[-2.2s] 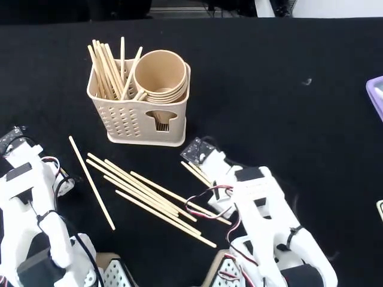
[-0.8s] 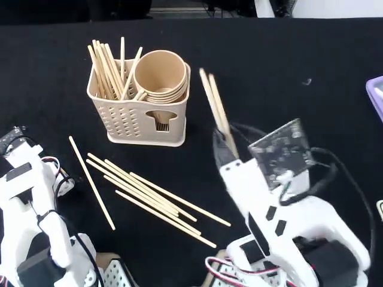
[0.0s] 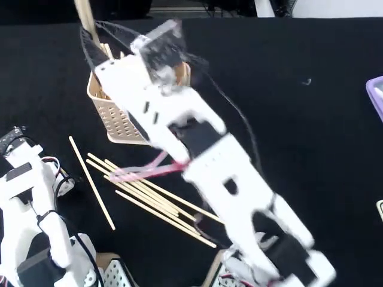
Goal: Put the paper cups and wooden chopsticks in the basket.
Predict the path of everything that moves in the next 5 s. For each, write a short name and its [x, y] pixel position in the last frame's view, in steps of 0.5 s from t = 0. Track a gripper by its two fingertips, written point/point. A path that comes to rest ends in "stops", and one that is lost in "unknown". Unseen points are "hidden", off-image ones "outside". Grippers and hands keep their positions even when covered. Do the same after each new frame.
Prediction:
wooden chopstick: [92, 35] [98, 59] [103, 79] stops
wooden chopstick: [96, 36] [106, 56] [114, 72] stops
wooden chopstick: [181, 199] [181, 199] [181, 199] [181, 199] [181, 199] [191, 203] [216, 197] [234, 192] [235, 190] stops
wooden chopstick: [151, 190] [151, 190] [151, 190] [151, 190] [151, 190] [158, 191] [188, 185] [205, 180] stops
wooden chopstick: [133, 183] [133, 183] [133, 183] [133, 183] [133, 183] [140, 185] [170, 179] [186, 174] stops
wooden chopstick: [132, 188] [132, 188] [132, 188] [132, 188] [130, 190] [126, 194] stops
right gripper: [82, 27]/[95, 22] [100, 36]/[117, 26] [124, 67]/[144, 54] [163, 172]/[180, 159] [163, 207]/[178, 194] [172, 206]/[180, 197] [205, 198]/[210, 191] [217, 190]/[225, 182] [209, 184]/[221, 172] [205, 185]/[219, 172] [206, 187]/[219, 175]

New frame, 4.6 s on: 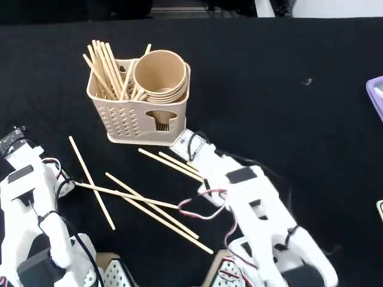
wooden chopstick: [104, 81] [104, 81] [104, 81] [104, 81] [104, 81] [104, 81] [104, 81] [104, 81] [103, 81] [103, 87] [103, 90]
wooden chopstick: [236, 189] [236, 189] [236, 189] [236, 191] [241, 190] [217, 182] [150, 113] [110, 50] [115, 58] [121, 72] [121, 72]
wooden chopstick: [208, 178] [208, 178] [208, 178] [208, 181] [211, 176] [183, 158] [129, 83] [101, 27] [105, 50] [111, 72] [111, 73]
wooden chopstick: [187, 173] [187, 173] [187, 173] [187, 176] [189, 180] stops
right gripper: [205, 186]/[218, 173] [206, 188]/[219, 176] [204, 184]/[218, 172] [204, 188]/[213, 177] [209, 181]/[215, 173] [187, 167]/[195, 157] [132, 99]/[143, 88] [98, 38]/[110, 30] [101, 48]/[117, 39] [130, 102]/[150, 90] [166, 175]/[184, 162]

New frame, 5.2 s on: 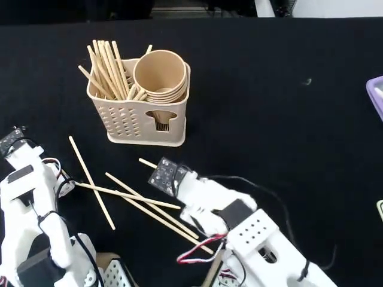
wooden chopstick: [127, 196] [127, 196] [127, 196] [167, 179] [205, 183] [205, 183] hidden [205, 197] [196, 212] [196, 212] hidden
right gripper: [180, 207]/[195, 193] [148, 208]/[162, 193] [150, 204]/[156, 197] [183, 191]/[188, 185] [219, 197]/[227, 189] [198, 193]/[210, 180] [195, 192]/[206, 182] [196, 196]/[203, 189] [190, 204]/[204, 189] [179, 195]/[192, 180] [178, 199]/[190, 183]

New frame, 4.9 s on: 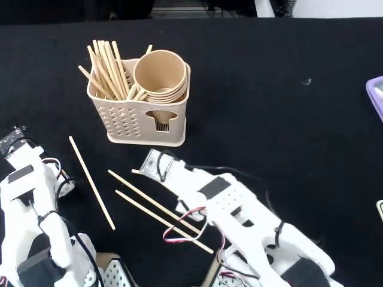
wooden chopstick: [187, 181] [186, 185] [186, 197] [194, 202] [194, 202] [194, 202] [204, 197] [214, 193] [190, 154] [143, 72] [94, 30]
wooden chopstick: hidden [202, 204] [207, 210] [214, 215] [214, 215] [214, 215] [226, 211] [238, 206] [210, 174] [155, 107] [102, 53]
right gripper: [177, 200]/[190, 183] [181, 197]/[190, 185] [188, 200]/[195, 192] [200, 200]/[214, 185] [191, 210]/[205, 195] [188, 210]/[199, 198] [202, 204]/[210, 195] [216, 199]/[221, 193] [194, 173]/[204, 163] [146, 107]/[158, 100] [91, 47]/[103, 42]

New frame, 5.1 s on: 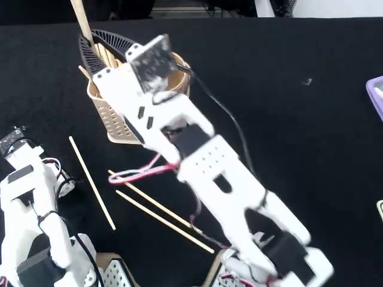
wooden chopstick: [84, 24] [92, 40] [100, 57] [108, 73] stops
wooden chopstick: [92, 44] [96, 55] [101, 66] [105, 77] stops
wooden chopstick: [154, 202] [154, 202] [154, 202] [154, 202] [154, 202] [149, 181] [139, 146] [123, 104] [90, 43] [100, 40] [129, 71]
wooden chopstick: [165, 222] [165, 222] [165, 222] [165, 222] [165, 221] [162, 202] [155, 172] [139, 131] [97, 60] [97, 52] [105, 84]
right gripper: [80, 36]/[92, 31] [105, 93]/[117, 84] [130, 149]/[143, 138] [154, 206]/[169, 191] [151, 211]/[160, 199] [147, 197]/[156, 187] [144, 169]/[154, 160] [129, 128]/[141, 120] [82, 50]/[96, 43] [91, 43]/[103, 35] [139, 66]/[156, 52]

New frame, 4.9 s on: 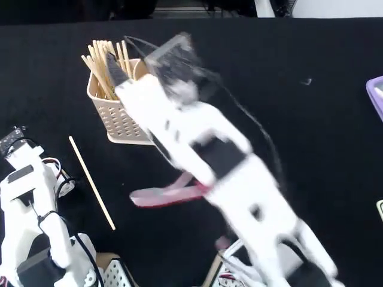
wooden chopstick: [92, 183] [92, 183] [92, 183] [92, 183] [92, 184] [56, 178] hidden hidden hidden [98, 37] [112, 77]
left gripper: [53, 176]/[65, 171] [54, 171]/[66, 167] [49, 148]/[71, 139] [62, 161]/[86, 151] [72, 170]/[85, 163] [42, 158]/[47, 155] [54, 86]/[60, 85] [67, 14]/[73, 14] [77, 0]/[83, 0] [81, 5]/[91, 4] [89, 16]/[116, 12]
right gripper: [108, 53]/[124, 36] [265, 118]/[281, 114] [258, 154]/[276, 154] [245, 164]/[262, 162] stops

